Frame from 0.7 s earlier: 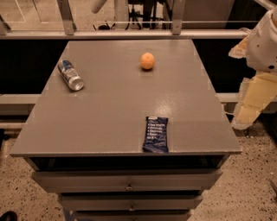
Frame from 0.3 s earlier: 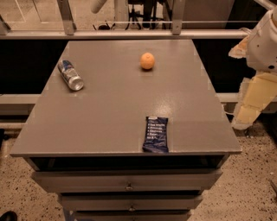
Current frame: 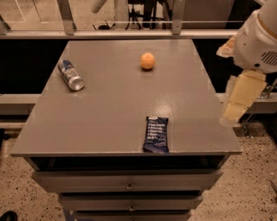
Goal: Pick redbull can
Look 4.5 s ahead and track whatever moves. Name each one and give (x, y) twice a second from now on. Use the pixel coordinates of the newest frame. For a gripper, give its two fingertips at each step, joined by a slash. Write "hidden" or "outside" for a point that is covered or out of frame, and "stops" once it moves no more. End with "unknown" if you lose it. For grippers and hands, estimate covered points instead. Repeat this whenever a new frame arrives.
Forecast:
silver and blue Red Bull can: (71, 75) (71, 75) (71, 75) (71, 75) (71, 75) (71, 75) (68, 77) (65, 77) (68, 60) (72, 45)
robot gripper: (226, 123)/(219, 53) (163, 102)/(168, 44) (117, 91)/(127, 41) (87, 86)/(98, 41) (68, 84)/(84, 44) (53, 88)/(85, 54) (52, 87)/(78, 64) (56, 82)/(70, 69) (60, 65)/(71, 54) (64, 51)/(74, 41)

